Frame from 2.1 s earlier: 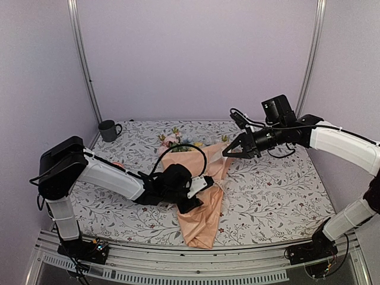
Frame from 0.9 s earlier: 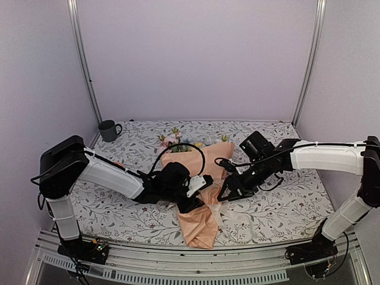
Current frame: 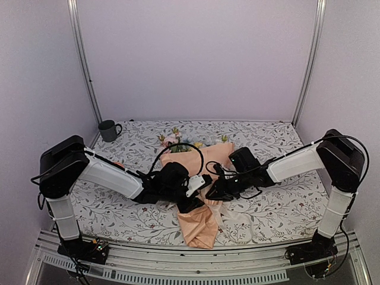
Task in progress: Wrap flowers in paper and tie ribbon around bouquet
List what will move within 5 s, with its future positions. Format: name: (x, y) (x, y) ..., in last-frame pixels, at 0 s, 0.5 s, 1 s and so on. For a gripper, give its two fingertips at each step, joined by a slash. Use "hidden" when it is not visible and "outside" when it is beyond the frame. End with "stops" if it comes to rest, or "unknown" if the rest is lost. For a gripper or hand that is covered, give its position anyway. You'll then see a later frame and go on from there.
flower bouquet in peach paper: (198, 181) (198, 181) (198, 181) (198, 181) (199, 181) (203, 181) (207, 181) stops
cream ribbon: (227, 217) (227, 217) (225, 216) (223, 215) (218, 210) (216, 202) (221, 199) (223, 197) (227, 200) (233, 209) (233, 211)
robot's left gripper: (198, 195)/(203, 204) (198, 195)/(203, 204) (201, 183)/(206, 196) (201, 183)/(206, 195) (204, 193)/(204, 193) (201, 169)/(201, 169) (195, 156)/(195, 156) (196, 161)/(196, 161) (194, 148)/(194, 148) (207, 183)/(207, 183) (215, 207)/(215, 209)
robot's right gripper: (207, 196)/(211, 197) (205, 196)/(206, 196) (208, 198)/(208, 198) (209, 196)/(209, 196) (214, 196)/(214, 197) (219, 191)/(219, 191) (227, 199)/(227, 199) stops

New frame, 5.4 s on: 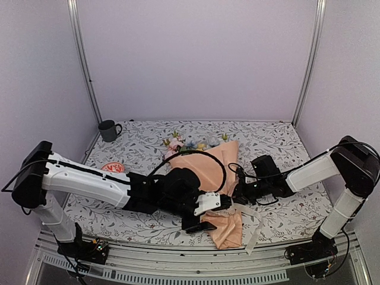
cream ribbon: (233, 213) (230, 213) (227, 214) (224, 213) (224, 211) (221, 208) (218, 207) (215, 206) stops
robot's left gripper: (214, 209)/(215, 229) (199, 193)/(200, 195) (202, 194)/(207, 206) (205, 196)/(211, 210) (203, 205)/(204, 208) (201, 180)/(201, 180) (192, 164)/(192, 164) (187, 179)/(187, 179) (173, 165)/(186, 175) (214, 191)/(219, 206) (218, 192)/(221, 201)

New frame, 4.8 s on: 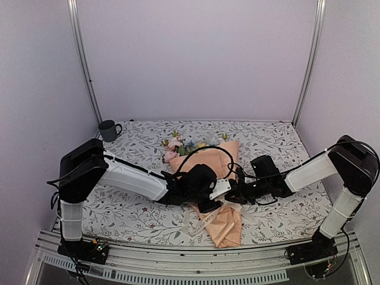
robot's left gripper: (216, 190)/(221, 204) (221, 196)/(221, 196) (223, 182)/(223, 182) (224, 201)/(224, 201) (209, 193)/(211, 200) (210, 183)/(215, 196) (218, 190)/(220, 209) (218, 197)/(218, 198) (223, 190)/(223, 190) (219, 185)/(219, 185) (213, 187)/(213, 187)
robot's right gripper: (225, 197)/(226, 197) (227, 197)/(227, 197) (229, 197)/(229, 197) (229, 197)/(230, 197) (230, 197)/(230, 197) (230, 197)/(230, 197) (230, 197)/(230, 197) (230, 197)/(230, 197) (230, 198)/(230, 198) (232, 198)/(232, 198) (234, 195)/(236, 196)

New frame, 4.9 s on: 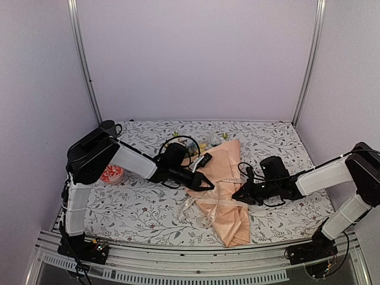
robot's left gripper: (213, 187)/(213, 187) (213, 187)/(213, 187) (213, 187)/(213, 187) (213, 187)/(213, 187) (212, 187)/(212, 187) (212, 187)/(212, 187) (212, 187)/(212, 187) (216, 184)/(216, 184) (216, 185)/(216, 185) (216, 184)/(216, 184) (205, 178)/(213, 182)
robot's right gripper: (233, 196)/(235, 197) (232, 178)/(236, 180) (219, 190)/(225, 190) (218, 197)/(223, 196) (223, 195)/(227, 195) (226, 192)/(229, 193) (221, 196)/(225, 197) (219, 192)/(223, 193) (217, 190)/(223, 191) (219, 193)/(222, 193) (222, 193)/(222, 193)

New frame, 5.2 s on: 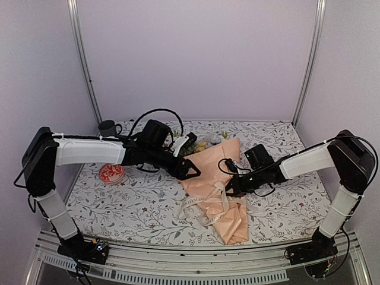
flower bouquet in peach paper: (212, 179) (212, 179) (212, 179) (211, 176) (210, 172) (208, 168) (203, 171) (197, 176) (192, 181) (192, 185) (194, 187)
cream ribbon: (217, 202) (217, 202) (217, 202) (213, 197) (208, 191) (203, 185) (197, 181) (192, 179) (186, 176) (187, 181) (188, 183)
robot's left gripper: (191, 169)/(200, 175) (181, 208)/(189, 215) (182, 208)/(182, 208) (150, 189)/(150, 189) (116, 180)/(116, 180) (108, 180)/(108, 180) (121, 169)/(121, 169) (191, 157)/(202, 176) (212, 157)/(213, 160) (217, 140)/(217, 140) (215, 128)/(215, 128)
robot's right gripper: (223, 193)/(223, 193) (223, 194)/(223, 194) (224, 192)/(224, 192) (270, 165)/(270, 165) (305, 178)/(305, 178) (311, 184)/(311, 184) (288, 158)/(289, 158) (219, 115)/(219, 115) (205, 115)/(205, 115) (215, 156)/(222, 152) (194, 207)/(196, 204)

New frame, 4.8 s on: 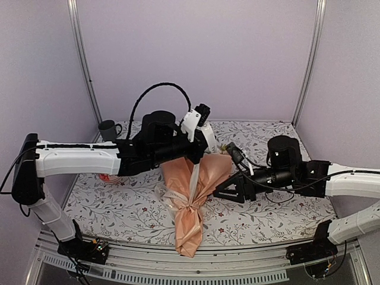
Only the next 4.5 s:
flower bouquet in peach paper: (192, 187) (197, 186) (198, 188) (198, 188) (201, 187) (202, 186) (202, 176) (203, 176) (202, 178) (202, 180)
cream ribbon: (188, 184) (190, 180) (191, 185) (192, 186) (196, 186) (198, 175) (194, 171) (196, 169) (194, 176) (193, 183)
robot's left gripper: (214, 137)/(214, 137) (213, 127)/(213, 127) (210, 134)/(210, 134) (211, 133)/(211, 133) (197, 140)/(207, 153) (214, 203)/(218, 218) (221, 210)/(223, 225) (223, 215)/(223, 231) (197, 181)/(199, 194) (153, 186)/(168, 192)
robot's right gripper: (213, 195)/(216, 190) (187, 215)/(188, 214) (196, 211)/(197, 207) (194, 164)/(205, 155) (198, 154)/(198, 154) (193, 151)/(193, 151) (192, 139)/(192, 139) (195, 137)/(196, 137) (199, 146)/(199, 146) (202, 152)/(202, 152)

